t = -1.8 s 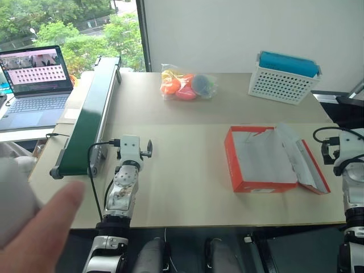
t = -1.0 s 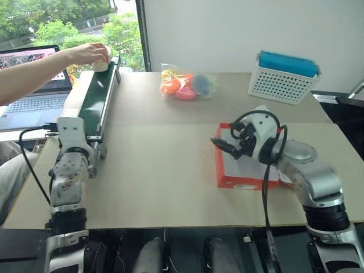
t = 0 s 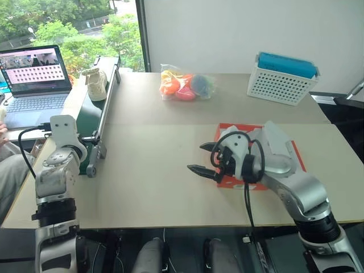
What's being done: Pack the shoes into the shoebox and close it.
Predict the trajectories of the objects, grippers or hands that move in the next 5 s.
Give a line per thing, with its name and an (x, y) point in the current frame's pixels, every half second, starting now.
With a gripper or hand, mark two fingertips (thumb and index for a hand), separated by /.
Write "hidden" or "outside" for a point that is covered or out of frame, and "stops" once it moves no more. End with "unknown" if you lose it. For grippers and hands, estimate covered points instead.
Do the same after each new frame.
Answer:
cream perforated shoe: (96, 85) (90, 102) (85, 118) (86, 112) (141, 109) (191, 104) (202, 103) (204, 104) (248, 105) (265, 141) (265, 155)
cream perforated shoe: (1, 118) (0, 123) (0, 125) (0, 125) hidden hidden hidden hidden hidden (0, 127) (0, 125)
left gripper: (65, 129)/(97, 131) (64, 126)/(96, 129) (65, 128)/(96, 132) (74, 124)/(101, 125) (126, 124)/(149, 127) (170, 123)/(192, 128) (180, 123)/(202, 129) (183, 124)/(206, 134) (195, 136)/(214, 153) (202, 145)/(216, 167) (193, 138)/(208, 158)
right gripper: (187, 166)/(200, 147) (186, 166)/(200, 148) (186, 166)/(200, 148) (186, 162)/(200, 144) (194, 127)/(201, 124) (199, 100)/(206, 113) (202, 100)/(208, 111) (207, 103)/(209, 109) (250, 103)/(254, 106) (264, 137)/(269, 135) (257, 139)/(265, 136)

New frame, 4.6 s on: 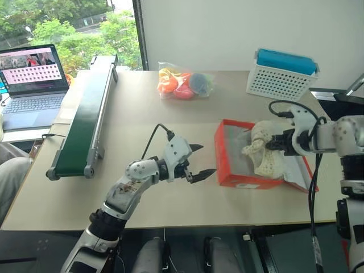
cream perforated shoe: (266, 150) (265, 156) (264, 162) (260, 164) hidden hidden hidden (263, 164) stops
cream perforated shoe: (0, 127) (0, 124) (0, 121) (20, 110) (70, 81) (100, 68) (94, 83) (89, 99) (84, 113) (80, 125) (83, 125)
red shoebox with hinged lid: (250, 155) (253, 160) (256, 165) (255, 166) (257, 166) stops
left gripper: (204, 146)/(217, 169) (190, 136)/(205, 156) (177, 125)/(194, 142) (128, 117)/(153, 121) (98, 119)/(126, 122) (78, 120)/(108, 122) (74, 117)/(104, 119) (70, 114)/(101, 116) (69, 115)/(95, 116) (76, 119)/(96, 127) (83, 117)/(95, 127)
right gripper: (265, 146)/(270, 143) (255, 138)/(264, 134) (244, 130)/(258, 125) (215, 130)/(231, 120) (198, 152)/(213, 138) (190, 163)/(204, 147) stops
hand on the right: outside outside (3, 123)/(7, 129) (9, 118)/(9, 117) (31, 95)/(23, 82) (9, 103)/(5, 94) outside outside outside outside outside

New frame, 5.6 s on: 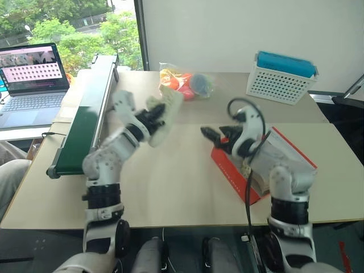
cream perforated shoe: (165, 116) (187, 127) (192, 129) (192, 130) (207, 119) (252, 137) (254, 155) (250, 163) (249, 169) (247, 171) (248, 172)
left gripper: (164, 104)/(164, 118) (192, 115)/(189, 123) (198, 117)/(195, 124) (199, 119)/(196, 124) (197, 125)/(209, 130) (199, 154)/(206, 167) (202, 165)/(208, 180) (203, 165)/(209, 179) (203, 165)/(210, 179) (203, 162)/(210, 176) (203, 159)/(209, 173)
right gripper: (201, 129)/(219, 128) (201, 113)/(214, 124) (203, 111)/(213, 121) (205, 114)/(210, 119) (221, 108)/(225, 113) (257, 115)/(262, 114) (249, 134)/(254, 131) (241, 145)/(245, 141) (235, 154)/(238, 150) (234, 157)/(237, 152) (235, 156)/(241, 153)

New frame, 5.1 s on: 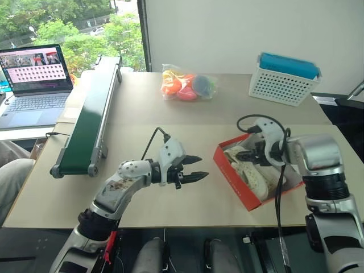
cream perforated shoe: (266, 166) (267, 167) (264, 165) (264, 165) (264, 165) (263, 164) (254, 155) (249, 144) (229, 137) (231, 137) (236, 138)
cream perforated shoe: (248, 172) (250, 173) (247, 171) (248, 172) (247, 171) (245, 170) (235, 157) (230, 141) (212, 135) (214, 135) (219, 136)
red shoebox with hinged lid: (259, 170) (260, 171) (258, 170) (259, 170) (258, 170) (256, 169) (252, 158) (243, 148) (223, 140) (226, 140) (231, 141)
right gripper: (235, 156)/(242, 154) (247, 143)/(262, 134) (245, 193)/(255, 179) (244, 197)/(256, 184) (239, 195)/(249, 185) (239, 189)/(245, 185) (222, 168)/(226, 165) (210, 146)/(213, 143) (192, 145)/(195, 143) (195, 145)/(197, 143) (227, 143)/(234, 140)

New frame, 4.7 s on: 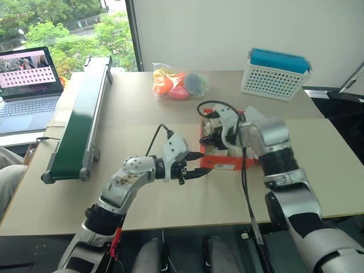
cream perforated shoe: (233, 137) (238, 139) (239, 140) (235, 139) (236, 139) (237, 139) (234, 138) (229, 135) (224, 132) hidden hidden
cream perforated shoe: (216, 135) (220, 137) (221, 137) (217, 136) (218, 137) (219, 137) (216, 136) (211, 134) (207, 133) hidden hidden
red shoebox with hinged lid: (228, 140) (233, 141) (234, 141) (230, 140) (231, 141) (232, 140) (229, 139) (224, 137) (220, 133) stops
left gripper: (205, 155)/(213, 169) (204, 154)/(210, 167) (204, 153)/(210, 166) (203, 151)/(209, 165) (201, 151)/(207, 165) (201, 149)/(208, 164) (202, 147)/(208, 161) (201, 146)/(208, 160) (202, 146)/(208, 161) (201, 146)/(207, 159) (198, 144)/(206, 158)
right gripper: (199, 141)/(205, 139) (246, 144)/(253, 140) (261, 145)/(268, 137) (275, 164)/(281, 155) (274, 177)/(278, 164) (269, 174)/(279, 156) (269, 166)/(287, 149) (267, 141)/(285, 135) (237, 128)/(246, 127) (205, 132)/(208, 124) (210, 129)/(211, 122)

